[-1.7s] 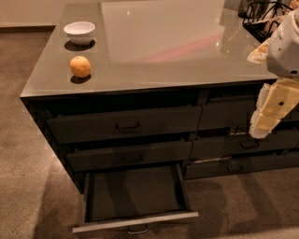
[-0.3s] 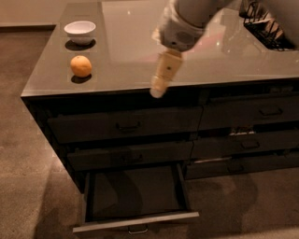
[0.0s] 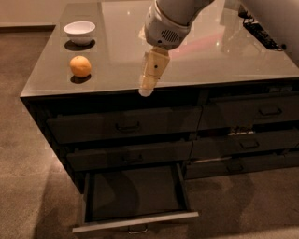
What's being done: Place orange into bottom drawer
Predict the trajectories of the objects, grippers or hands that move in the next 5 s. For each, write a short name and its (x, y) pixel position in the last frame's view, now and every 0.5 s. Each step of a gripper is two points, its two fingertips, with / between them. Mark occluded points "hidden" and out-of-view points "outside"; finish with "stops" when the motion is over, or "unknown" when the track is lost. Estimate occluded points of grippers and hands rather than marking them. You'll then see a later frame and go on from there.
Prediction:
orange: (80, 67) (80, 67) (80, 67) (80, 67) (80, 67) (80, 67) (80, 67) (80, 67) (80, 67) (78, 68) (74, 69)
robot gripper: (144, 93)/(141, 34) (137, 89)/(134, 31) (117, 81)/(120, 26) (96, 74)/(106, 25) (84, 76)/(100, 33) (76, 77)/(95, 37) (71, 81)/(93, 45) (69, 85)/(92, 51) (67, 84)/(89, 53) (68, 80)/(81, 59) (67, 77)/(75, 62)

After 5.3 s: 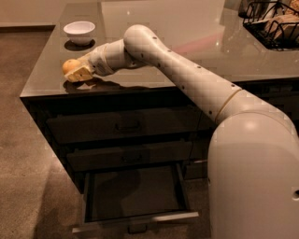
orange: (72, 69) (79, 64) (89, 65) (101, 69) (104, 78) (113, 111) (126, 140) (130, 147) (135, 159) (138, 168) (137, 169)
robot gripper: (67, 77)/(74, 62) (73, 73)/(80, 56) (83, 75)/(91, 57) (95, 80)/(103, 61) (99, 88)/(106, 70) (109, 120)/(115, 102) (123, 148)/(126, 131) (127, 156)/(130, 138) (132, 168)/(135, 150) (137, 177)/(138, 159) (135, 178)/(137, 160)

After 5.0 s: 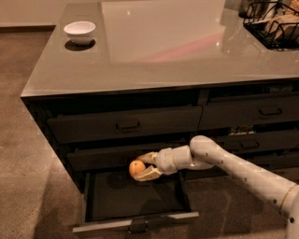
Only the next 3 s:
orange: (137, 169) (138, 179) (141, 192) (142, 192) (143, 192) (146, 191) (147, 192)
robot gripper: (135, 178)/(137, 160) (137, 187)/(138, 170) (141, 200)/(141, 184) (142, 200)/(142, 184) (143, 199)/(143, 184) (146, 198)/(146, 184) (148, 199)/(147, 185)

